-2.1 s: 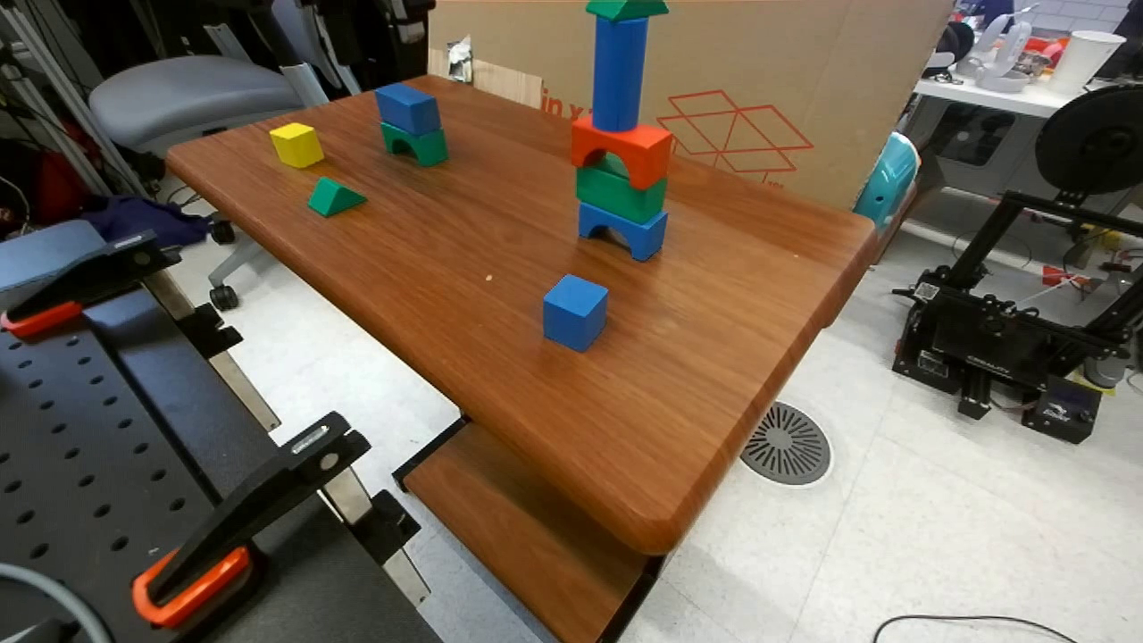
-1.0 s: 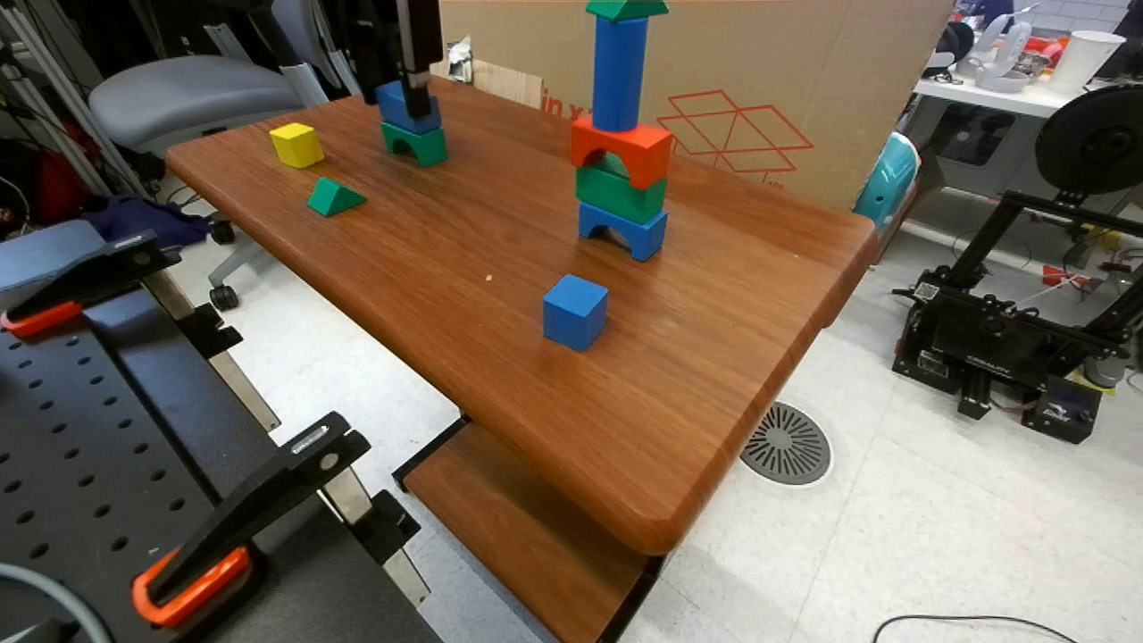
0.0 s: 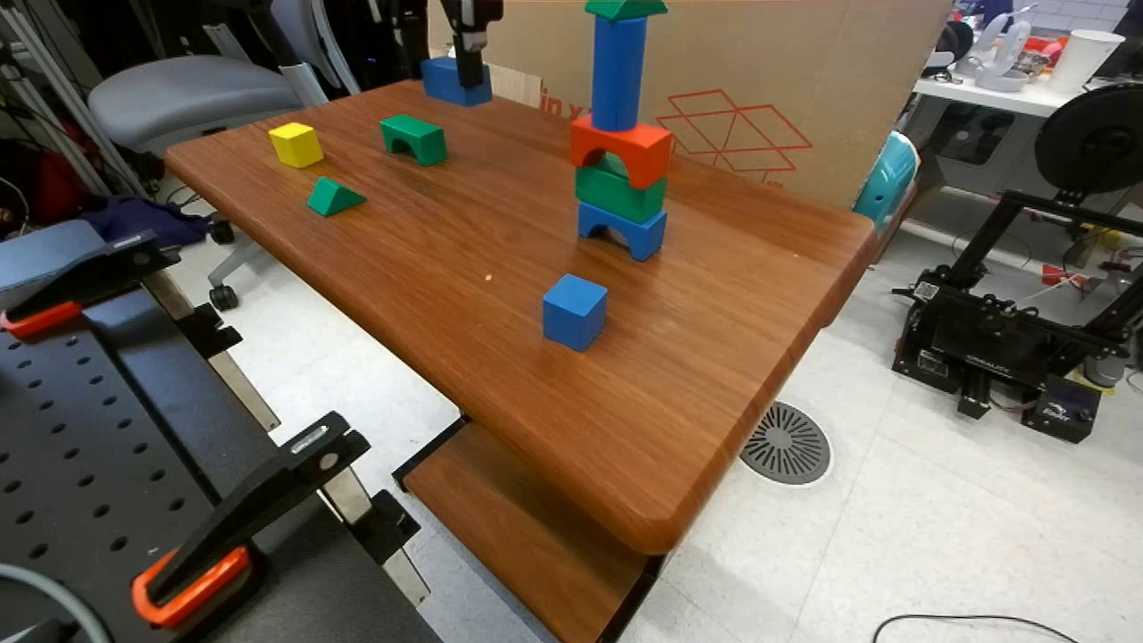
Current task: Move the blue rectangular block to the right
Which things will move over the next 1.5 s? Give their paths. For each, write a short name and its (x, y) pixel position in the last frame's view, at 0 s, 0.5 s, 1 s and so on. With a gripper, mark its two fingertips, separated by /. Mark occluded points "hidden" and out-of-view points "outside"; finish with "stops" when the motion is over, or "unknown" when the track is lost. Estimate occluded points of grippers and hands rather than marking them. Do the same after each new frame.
blue rectangular block: (455, 80) (500, 125) (511, 152) (511, 152)
robot gripper: (418, 75)/(471, 86) (461, 118)/(519, 128) (469, 134)/(530, 144) (450, 107)/(529, 114)

